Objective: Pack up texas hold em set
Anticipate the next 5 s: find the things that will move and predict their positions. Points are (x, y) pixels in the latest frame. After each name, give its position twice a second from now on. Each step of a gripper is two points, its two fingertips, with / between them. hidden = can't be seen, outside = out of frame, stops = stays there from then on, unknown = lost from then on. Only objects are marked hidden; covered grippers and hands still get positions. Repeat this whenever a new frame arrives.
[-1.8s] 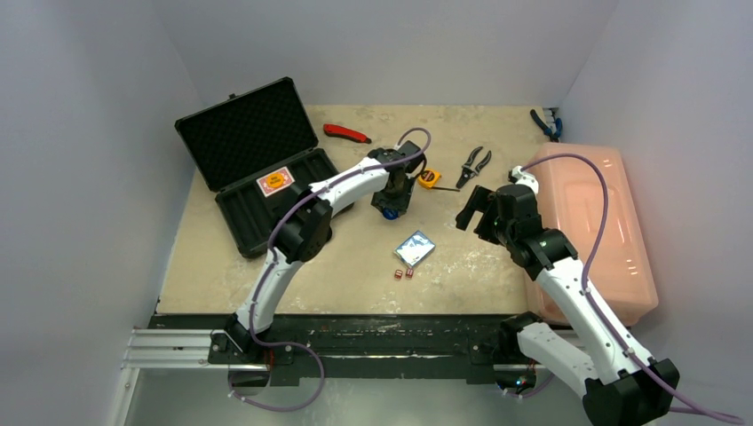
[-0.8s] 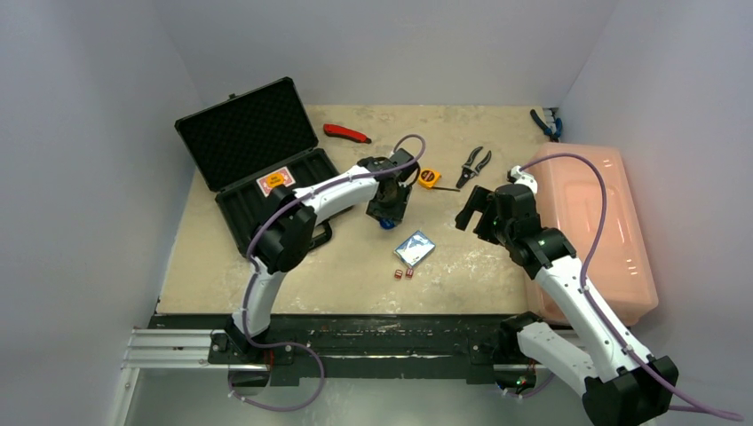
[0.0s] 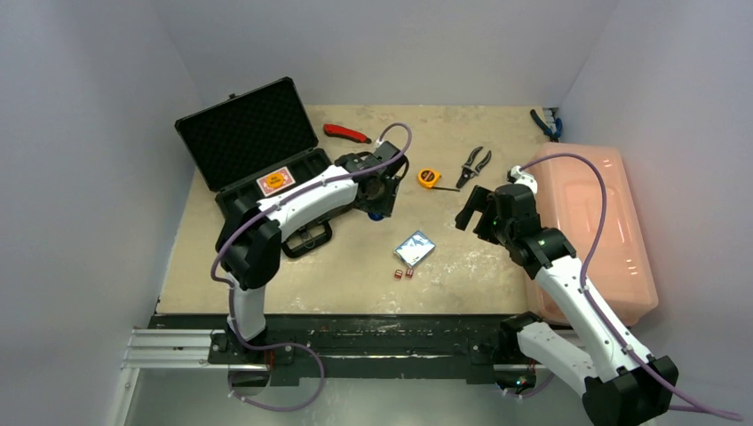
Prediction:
blue round button: (375, 215) (347, 210) (319, 204) (302, 205) (296, 210) (295, 213) stops
robot's left gripper: (369, 210)/(385, 214) (348, 204)/(364, 207) (309, 199)/(326, 199) (291, 199)/(308, 197) (287, 209)/(303, 207) (286, 211)/(302, 209) (286, 213)/(301, 210) stops

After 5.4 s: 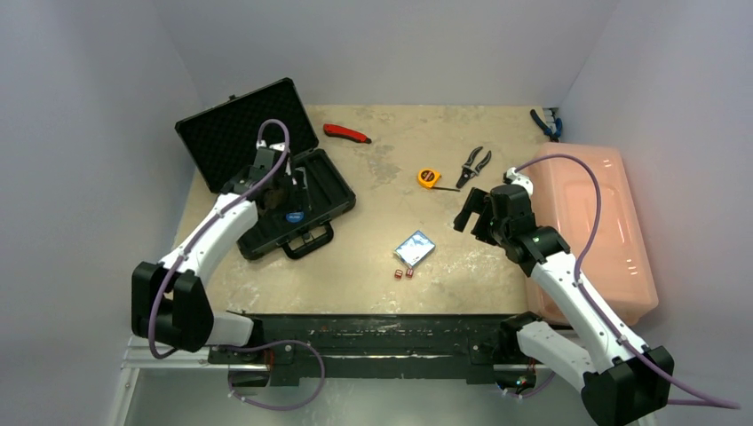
robot's left gripper: (278, 210)/(306, 206) (276, 202)/(312, 199) (318, 205)/(346, 210) (360, 211)/(387, 231) (388, 220)/(411, 244) (398, 227)/(419, 253) (405, 231)/(425, 257) (406, 238)/(424, 262) (408, 239)/(423, 260) stops
robot's right gripper: (457, 219)/(489, 232) (457, 219)/(489, 232) (457, 219)/(489, 232) (457, 219)/(489, 231) (465, 216)/(498, 231) stops

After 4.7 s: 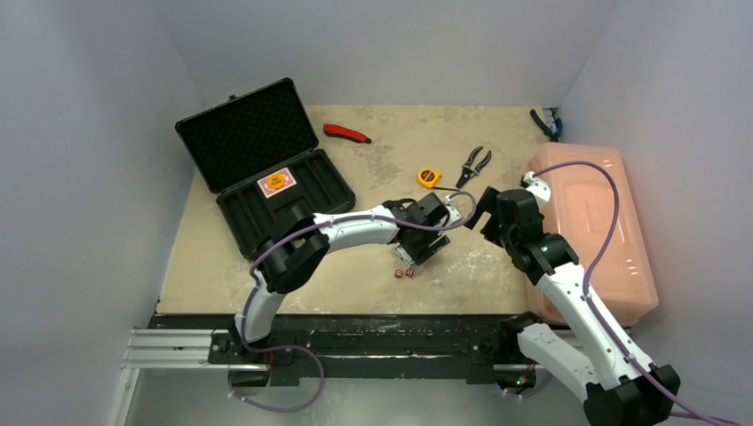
blue card deck: (414, 249) (408, 242) (398, 232) hidden hidden hidden hidden (295, 209) stops
robot's left gripper: (409, 240)/(422, 258) (405, 231)/(420, 250) (379, 206)/(395, 226) (331, 194)/(346, 216) (308, 200)/(319, 224) (298, 193)/(310, 216) (292, 190)/(304, 212) (290, 197)/(301, 218) stops

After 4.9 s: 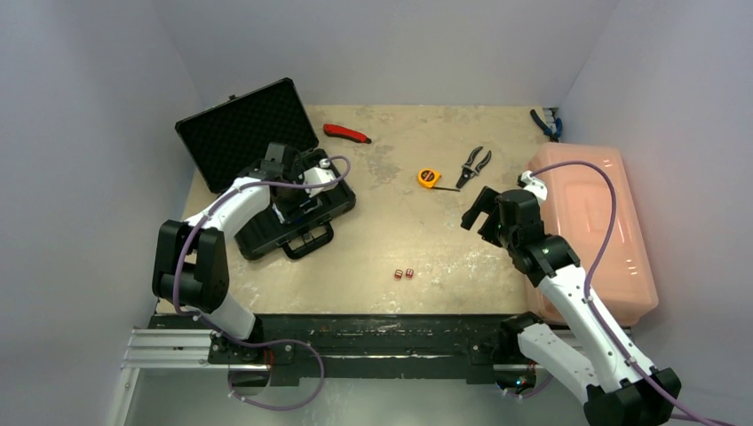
robot's left gripper: (289, 195)/(298, 215) (290, 201)/(299, 221) (290, 203)/(298, 223) (289, 200)/(300, 226) (289, 201)/(302, 231) (268, 179)/(298, 201) (267, 189)/(290, 187) (273, 206)/(286, 202) (279, 207)/(290, 204) stops

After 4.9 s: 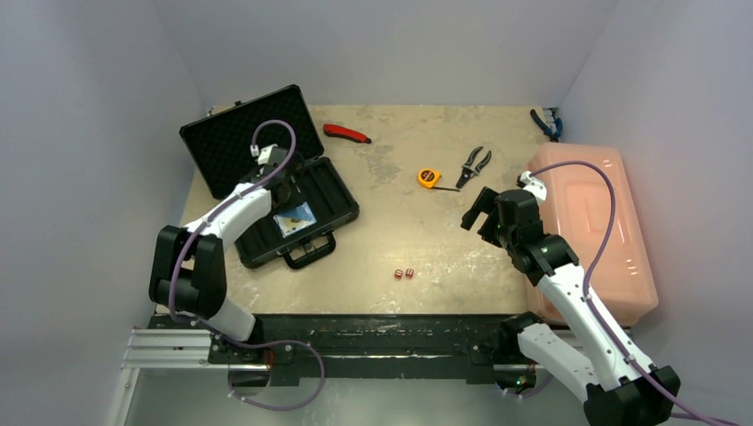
robot's left gripper: (282, 209)/(293, 205) (281, 210)/(294, 206) (273, 209)/(292, 204) (286, 220)/(303, 216) (279, 222)/(309, 216) (262, 210)/(301, 204) (242, 218)/(283, 215) stops
robot's right gripper: (465, 216)/(497, 231) (465, 216)/(497, 231) (465, 216)/(497, 231) (465, 216)/(497, 231) (465, 216)/(497, 231) (465, 217)/(497, 232) (453, 222)/(484, 235) (425, 245)/(455, 255) (413, 260)/(442, 268) (410, 265)/(431, 269) (405, 268)/(423, 271)

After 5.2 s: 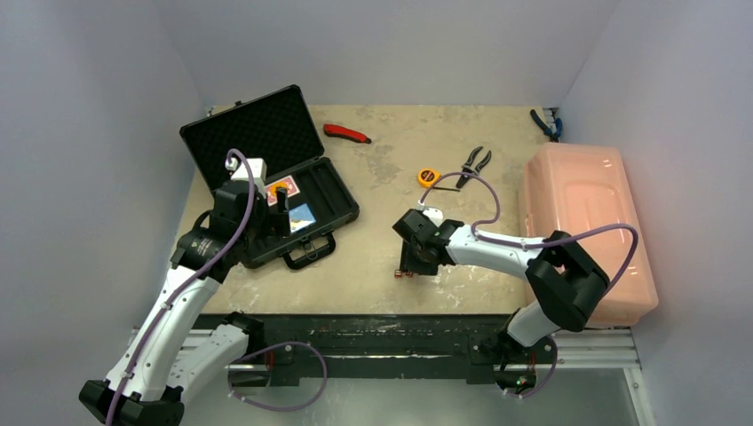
red die: (409, 273) (409, 273) (408, 266) (406, 252) hidden hidden (338, 202) (338, 205) stops
robot's right gripper: (404, 269)/(419, 271) (408, 270)/(414, 270) (409, 267)/(415, 267) (395, 233)/(401, 233) (362, 203)/(368, 203) (342, 196)/(348, 196) (336, 199)/(341, 199) (337, 203)/(343, 202) stops

